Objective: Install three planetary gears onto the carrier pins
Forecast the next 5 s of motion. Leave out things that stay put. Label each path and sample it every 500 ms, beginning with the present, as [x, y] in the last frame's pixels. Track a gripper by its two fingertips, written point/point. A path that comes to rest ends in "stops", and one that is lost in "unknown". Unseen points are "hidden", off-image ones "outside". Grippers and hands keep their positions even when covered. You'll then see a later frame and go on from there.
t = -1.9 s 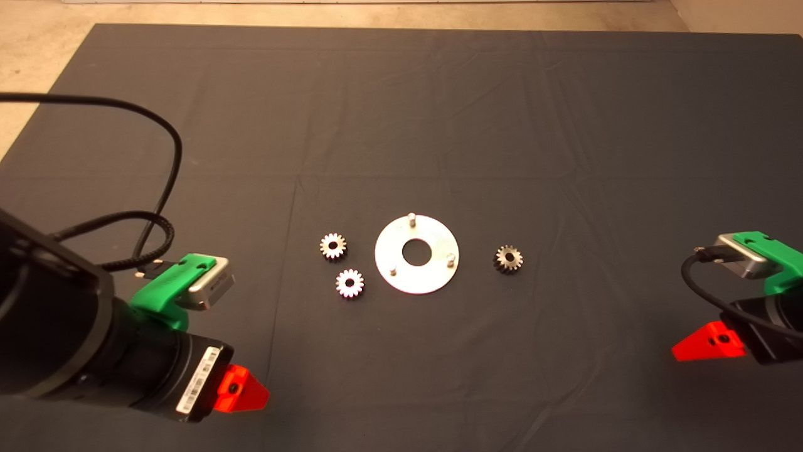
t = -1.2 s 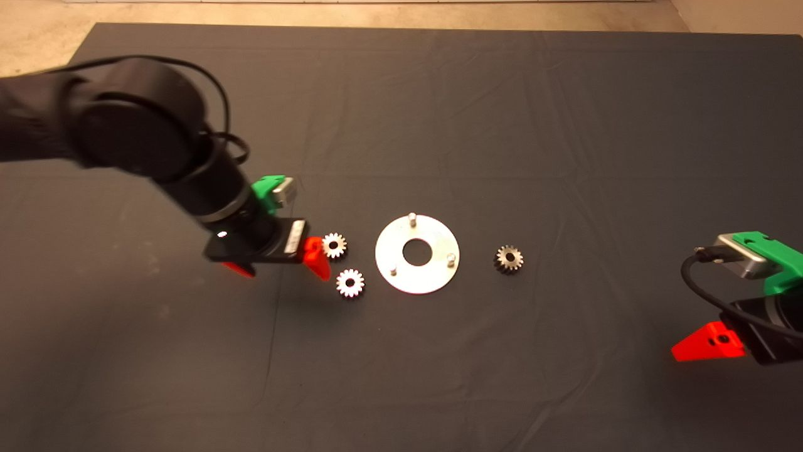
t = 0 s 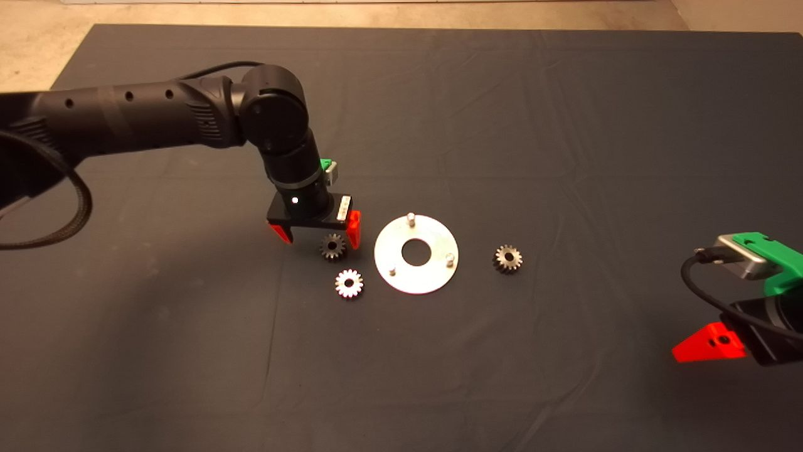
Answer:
robot's left gripper: [296, 243]/[352, 244] [311, 247]/[366, 249] [304, 247]/[359, 248] [303, 246]/[355, 246] [314, 248]/[360, 247] [320, 247]/[359, 246] [321, 248]/[358, 248] stops

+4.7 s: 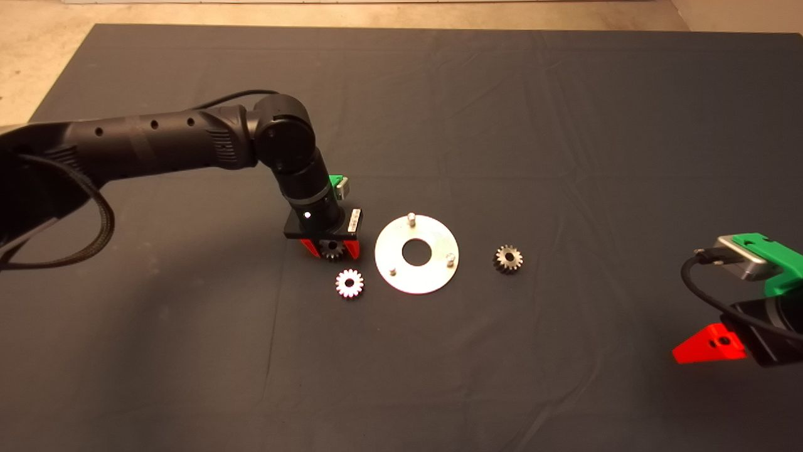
small metal gear: [333, 246] [331, 247] [330, 247] [330, 247] [330, 247] [332, 232] [348, 222] [375, 226] [401, 230] [391, 211] [391, 207]
robot's left gripper: [325, 254]/[354, 254] [324, 252]/[350, 253] [324, 249]/[346, 250] [325, 249]/[344, 250] [327, 250]/[344, 251] [327, 249]/[344, 250] [360, 226]/[378, 229] [363, 231]/[380, 236] [394, 226]/[411, 232] [388, 209]/[405, 214] [387, 205]/[404, 209]

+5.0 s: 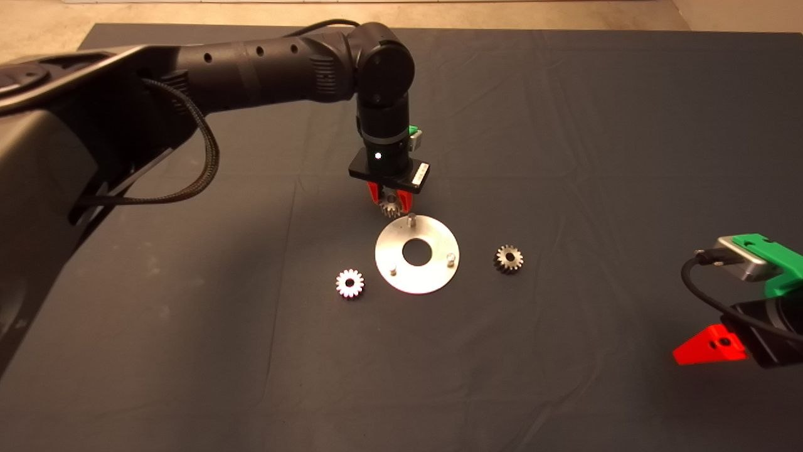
small metal gear: [391, 207] [402, 211] [410, 214] [411, 213] [411, 211] [411, 210] [409, 208] [408, 209] [406, 211] [405, 217] [406, 218]
robot's left gripper: [387, 205]/[404, 209] [400, 216]/[418, 217] [407, 215]/[424, 215] [405, 212]/[423, 212] [406, 211]/[424, 211] [407, 210]/[425, 210] [406, 208]/[423, 209] [404, 205]/[422, 206] [402, 209]/[419, 211] [401, 215]/[418, 217] [402, 216]/[419, 217]

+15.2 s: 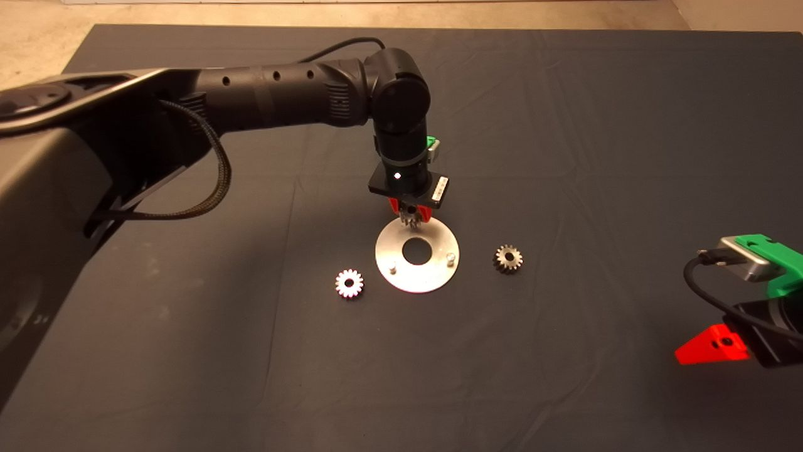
robot's left gripper: [408, 215]/[424, 219] [407, 215]/[424, 219] [405, 215]/[425, 220] [403, 216]/[430, 220] [347, 202]/[383, 207] [274, 243]/[320, 249] [267, 240]/[320, 246] [279, 249]/[328, 250] [286, 266]/[331, 269] [288, 267]/[334, 266] [299, 261]/[346, 267]
robot's right gripper: [686, 357]/[762, 349] [686, 357]/[761, 349] [686, 357]/[762, 349] [686, 357]/[761, 349] [675, 353]/[748, 343] [571, 270]/[629, 258] [509, 254]/[558, 241] [484, 254]/[531, 240] [476, 258]/[523, 242] stops

